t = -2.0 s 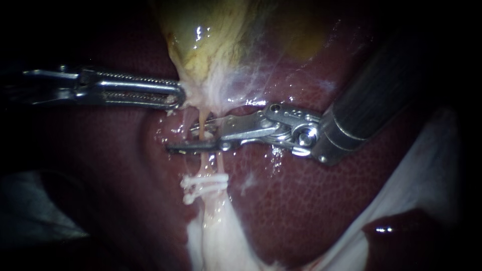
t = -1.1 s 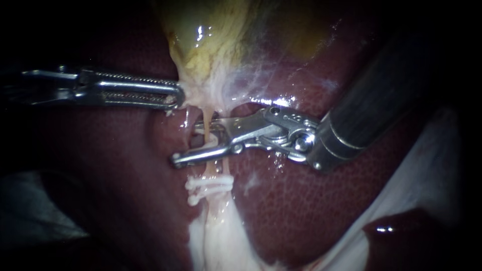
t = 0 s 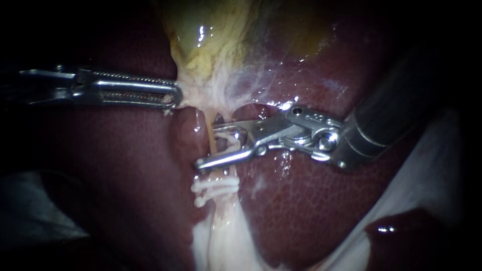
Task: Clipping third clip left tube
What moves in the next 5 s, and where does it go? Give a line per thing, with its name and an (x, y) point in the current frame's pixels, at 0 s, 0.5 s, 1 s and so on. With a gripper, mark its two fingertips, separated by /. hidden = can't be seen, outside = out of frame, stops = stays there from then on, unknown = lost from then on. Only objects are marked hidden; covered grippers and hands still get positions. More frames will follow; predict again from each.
white surgical clip: (221, 145) (222, 152) (218, 160) (218, 166) (223, 166) (228, 165) (230, 160) (232, 155) (233, 154) (222, 158) (212, 161)
right gripper: (212, 128)/(196, 165) (210, 135)/(197, 175) (207, 143)/(196, 184) (206, 151)/(196, 193) (208, 151)/(204, 191) (210, 151)/(212, 189) (211, 147)/(213, 183) (211, 143)/(215, 177) (212, 142)/(213, 178) (206, 143)/(201, 182) (197, 146)/(189, 184)

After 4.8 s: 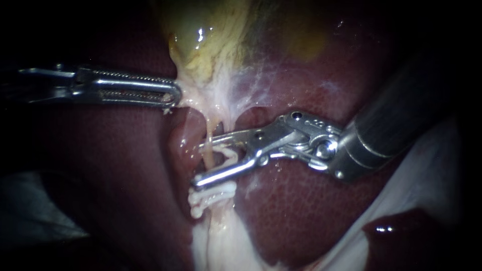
white surgical clip: (216, 161) (206, 161) (207, 162) (213, 156) (217, 146) (223, 148) (228, 152) (226, 155) (226, 155) (228, 156) (226, 163)
right gripper: (201, 146)/(194, 183) (192, 146)/(183, 184) (193, 147)/(184, 186) (202, 142)/(190, 179) (208, 132)/(193, 167) (210, 133)/(200, 169) (212, 138)/(207, 174) (210, 142)/(206, 179) (210, 140)/(204, 178) (210, 142)/(207, 179) (205, 149)/(206, 186)

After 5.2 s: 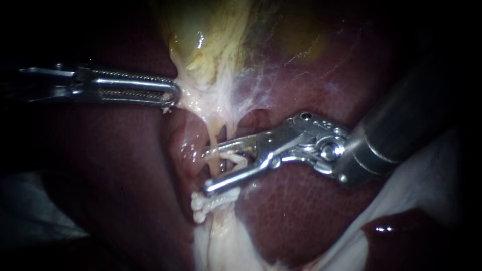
white surgical clip: (224, 166) (223, 171) (221, 176) (218, 177) (215, 178) (214, 176) (213, 175) (220, 160) (231, 157) (241, 156) (247, 155)
right gripper: (203, 153)/(206, 189) (200, 160)/(205, 195) (197, 166)/(205, 201) (196, 168)/(200, 203) (196, 169)/(194, 205) (191, 169)/(195, 201) (186, 168)/(197, 196) (202, 150)/(198, 183) (214, 145)/(209, 180) (222, 143)/(221, 178) (225, 141)/(226, 176)

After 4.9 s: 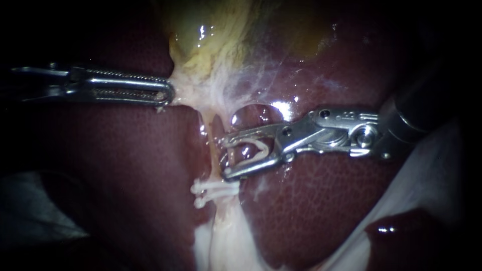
white surgical clip: (246, 154) (251, 157) (255, 162) (262, 166) (266, 169) (281, 152) (288, 143) (273, 151) (253, 163) (244, 161) (242, 160)
right gripper: (224, 141)/(225, 175) (228, 143)/(230, 180) (230, 150)/(236, 185) (235, 154)/(242, 188) (240, 157)/(246, 193) (256, 137)/(259, 176) (263, 126)/(264, 167) (247, 133)/(249, 174) (227, 148)/(229, 187) (219, 148)/(222, 185) (218, 147)/(222, 183)

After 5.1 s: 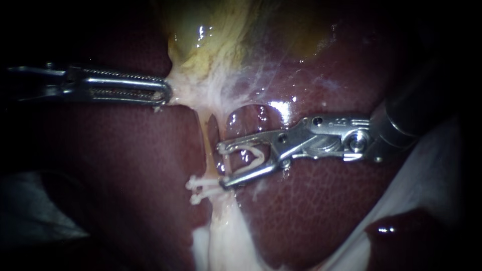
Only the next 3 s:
white surgical clip: (242, 160) (231, 160) (215, 159) (204, 156) (201, 153) (199, 151) (199, 148)
right gripper: (218, 148)/(222, 183) (207, 148)/(211, 183) (188, 148)/(194, 182) (174, 145)/(182, 179) (170, 145)/(176, 172) (168, 149)/(172, 165) (167, 149)/(170, 158)

